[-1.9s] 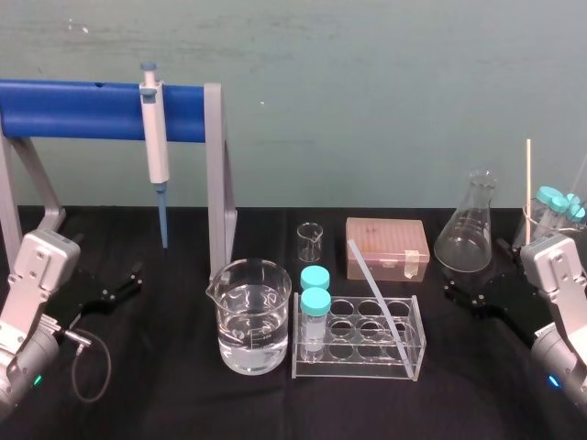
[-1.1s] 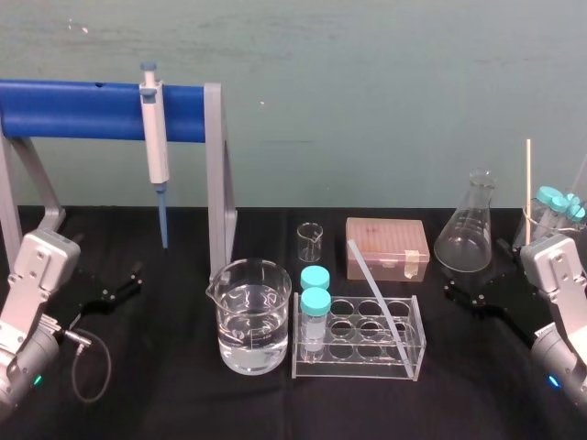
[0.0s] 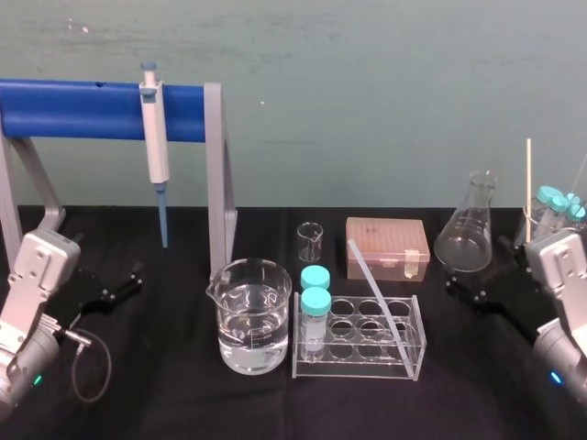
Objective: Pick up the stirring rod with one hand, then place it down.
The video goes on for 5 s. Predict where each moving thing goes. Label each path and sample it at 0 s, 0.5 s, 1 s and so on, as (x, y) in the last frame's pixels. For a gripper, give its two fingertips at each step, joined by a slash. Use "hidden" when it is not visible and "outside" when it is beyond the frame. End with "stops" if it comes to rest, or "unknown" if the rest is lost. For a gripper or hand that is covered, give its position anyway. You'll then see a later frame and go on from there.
translucent white stirring rod: (382, 308) (382, 308) (382, 308) (382, 308) (382, 308) (382, 308) (382, 308) (384, 307) (388, 287) (409, 240) (427, 189)
robot's right gripper: (445, 267)/(495, 242) (421, 257)/(465, 236) (373, 285)/(408, 252) (346, 291)/(380, 256) (339, 296)/(373, 263) (340, 294)/(370, 264) (349, 286)/(363, 272) (358, 281)/(361, 278) (368, 259)/(371, 256) (391, 238)/(395, 234) (420, 149)/(424, 146)

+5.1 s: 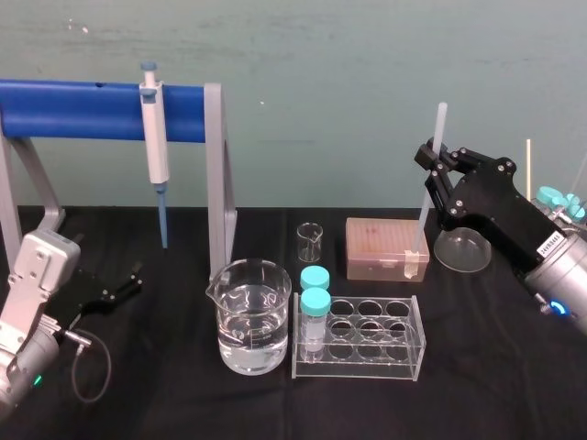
translucent white stirring rod: (430, 179) (428, 183) (423, 189) (421, 193) (420, 197) (420, 201) (418, 212) (412, 234) (407, 256) (403, 276) (400, 291)
robot's right gripper: (420, 148)/(424, 145) (418, 152)/(422, 149) (412, 158)/(416, 155) (409, 163)/(414, 160) (408, 166)/(413, 163) (408, 170)/(413, 166) (405, 177)/(410, 174) (399, 225)/(403, 221) (390, 240)/(394, 237) (388, 249)/(391, 245) (388, 265)/(391, 262)

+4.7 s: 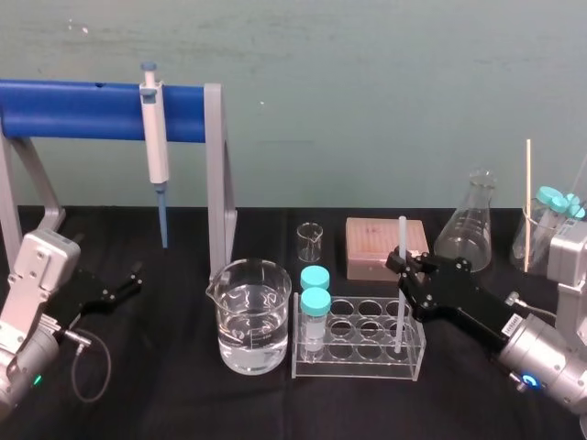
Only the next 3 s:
translucent white stirring rod: (402, 284) (399, 296) (395, 300) (389, 303) stops
robot's right gripper: (388, 256)/(392, 253) (384, 271)/(388, 268) (382, 270)/(389, 264) (371, 275)/(395, 254) (414, 218)/(460, 196) (443, 258)/(492, 248) unknown

